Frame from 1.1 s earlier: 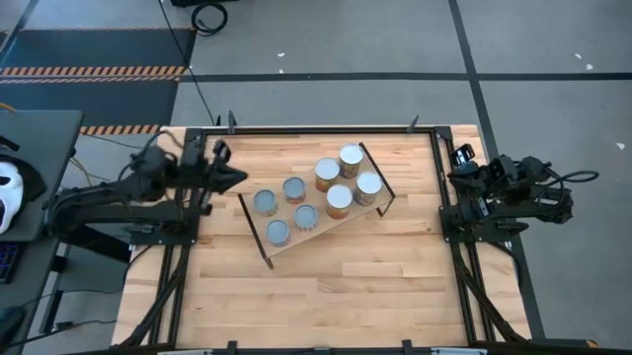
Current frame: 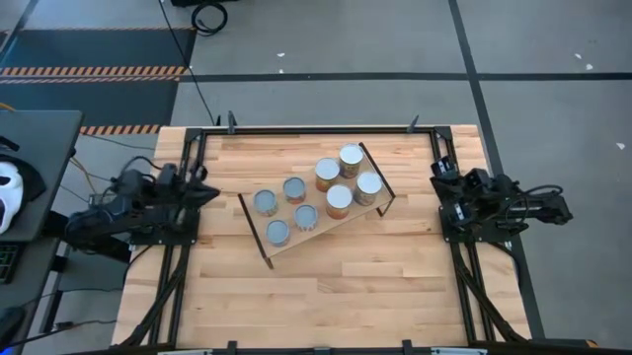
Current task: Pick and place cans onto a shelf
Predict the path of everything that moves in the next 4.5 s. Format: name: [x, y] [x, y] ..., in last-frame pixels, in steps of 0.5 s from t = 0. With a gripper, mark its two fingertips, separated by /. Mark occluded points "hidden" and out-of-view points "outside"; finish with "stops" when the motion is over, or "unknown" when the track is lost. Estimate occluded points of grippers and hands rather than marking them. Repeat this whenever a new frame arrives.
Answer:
robot's left gripper: [218, 192]/[218, 194] [228, 185]/[228, 186] [235, 201]/[234, 203] [234, 197]/[234, 198] [245, 201]/[245, 203] stops
robot's right gripper: [432, 180]/[430, 177] [420, 192]/[419, 188] [415, 195]/[414, 192] [413, 196]/[412, 193] [404, 202]/[403, 199] [397, 202]/[397, 199] stops

